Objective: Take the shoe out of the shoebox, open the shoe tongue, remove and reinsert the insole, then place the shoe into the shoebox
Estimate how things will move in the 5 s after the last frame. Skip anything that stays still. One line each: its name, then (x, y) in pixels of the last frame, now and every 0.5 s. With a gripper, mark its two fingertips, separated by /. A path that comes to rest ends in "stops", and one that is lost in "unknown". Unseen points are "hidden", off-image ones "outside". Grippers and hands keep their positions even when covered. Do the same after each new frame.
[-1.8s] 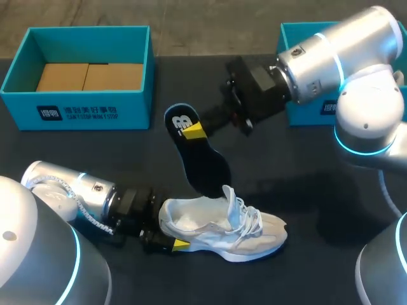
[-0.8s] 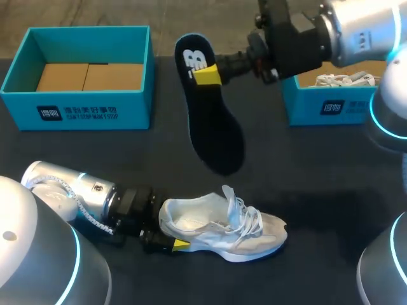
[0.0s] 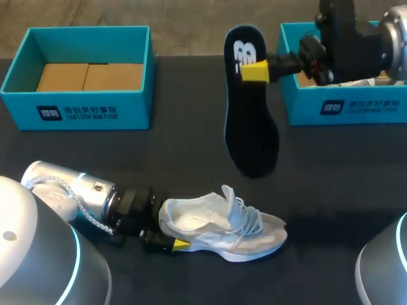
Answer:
black and blue insole: (250, 103) (268, 111) (286, 118) (300, 125) (300, 127) (300, 129) stops
robot's left gripper: (197, 217)/(190, 244) (197, 217)/(190, 244) (197, 217)/(190, 243) (197, 217)/(190, 243) (196, 216)/(188, 245) (189, 215)/(180, 244) (182, 211)/(172, 241) (169, 209)/(160, 238) (159, 209)/(149, 238) (152, 203)/(139, 231) (152, 199)/(142, 228)
robot's right gripper: (242, 73)/(242, 72) (277, 48)/(277, 48) (285, 73)/(285, 73) (296, 87)/(296, 86) (298, 91)/(297, 90) (296, 92)/(296, 92) stops

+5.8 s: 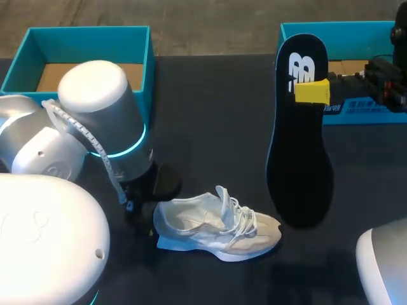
white and beige sneaker: (217, 227) (217, 227) (217, 227) (217, 227) (217, 227) (218, 223) (210, 213) (198, 209) (186, 207) (179, 217) (181, 218)
robot's left gripper: (156, 200)/(149, 232) (168, 183)/(162, 216) (189, 177)/(185, 210) (206, 178)/(204, 208) (211, 192)/(210, 210) (210, 201)/(210, 203) (206, 192)/(205, 193) (195, 187)/(193, 189) (188, 183)/(186, 185) (185, 191)/(183, 192) (180, 195)/(178, 196)

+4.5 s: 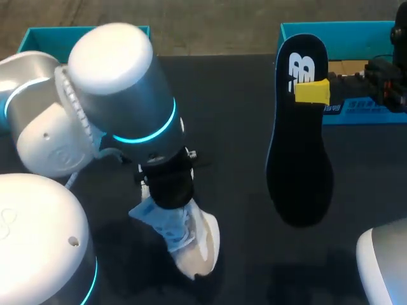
white and beige sneaker: (179, 217) (181, 218) (183, 219) (187, 221) (201, 227) (207, 233) (212, 236) stops
robot's left gripper: (185, 191)/(183, 192) (180, 195)/(178, 196) (180, 199)/(178, 199) (201, 197)/(199, 197) (214, 209)/(212, 209) (214, 217)/(212, 217) (222, 221)/(219, 220) (243, 210)/(212, 211) (244, 184)/(206, 191) (226, 168)/(190, 178) (202, 159)/(173, 174)

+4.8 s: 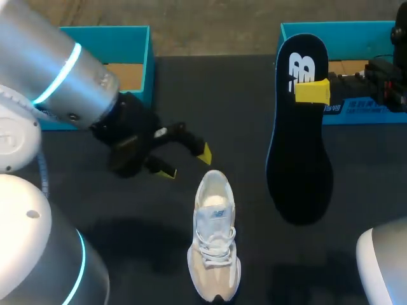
black and blue insole: (300, 130) (300, 130) (300, 130) (300, 130) (300, 126) (289, 116) (269, 91) (263, 74) (251, 87) (244, 101) (240, 110)
robot's left gripper: (207, 160)/(175, 173) (198, 155)/(178, 168) (198, 143)/(191, 161) (199, 115)/(196, 142) (201, 107)/(198, 136) stops
robot's right gripper: (296, 94)/(295, 94) (296, 94)/(295, 94) (296, 94)/(295, 94) (296, 94)/(295, 94) (296, 94)/(295, 94) (283, 75)/(283, 75) (261, 48)/(261, 48) (251, 31)/(251, 32) (242, 43)/(242, 44) (241, 65)/(241, 66) (237, 68)/(237, 69)

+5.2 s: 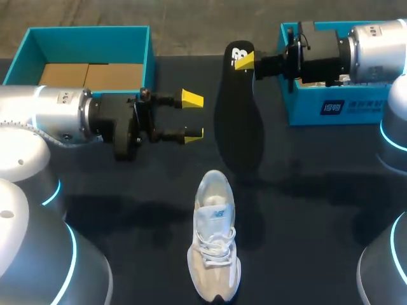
black and blue insole: (239, 110) (235, 112) (231, 111) (233, 109) (230, 109) (218, 113) (192, 121) (175, 114) (174, 109) (172, 94) (175, 93)
robot's left gripper: (203, 104)/(203, 132) (216, 98)/(216, 121) (227, 104)/(226, 116) (231, 107)/(231, 109) (233, 105)/(232, 106) (214, 106)/(214, 108) (190, 113)/(189, 115) (174, 110)/(174, 112) (173, 105)/(173, 108) (170, 95)/(170, 97) (176, 95)/(176, 96)
robot's right gripper: (235, 67)/(235, 68) (230, 71)/(231, 72) (227, 70)/(227, 71) (227, 69)/(227, 70) (226, 62)/(228, 76) (232, 63)/(235, 94) (240, 70)/(242, 99) stops

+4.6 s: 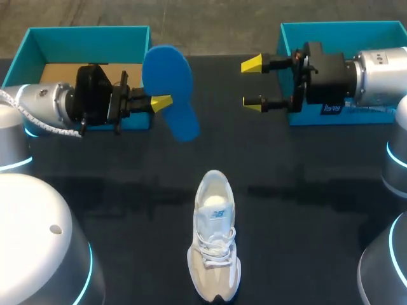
black and blue insole: (172, 91) (176, 93) (182, 103) (188, 115) (195, 126) (201, 127) (204, 132) stops
robot's left gripper: (171, 95)/(171, 97) (176, 94)/(176, 95) (180, 95)/(180, 95) (185, 107)/(185, 106) (192, 115)/(192, 113) (198, 113)/(198, 111) (201, 117)/(201, 116) stops
robot's right gripper: (241, 70)/(243, 100) (241, 70)/(243, 100) (241, 70)/(243, 100) (241, 70)/(243, 100) (241, 70)/(243, 100) (241, 70)/(243, 100) (241, 70)/(243, 100) (241, 71)/(250, 101) (238, 54)/(262, 86) (210, 51)/(249, 75) (182, 59)/(227, 73)

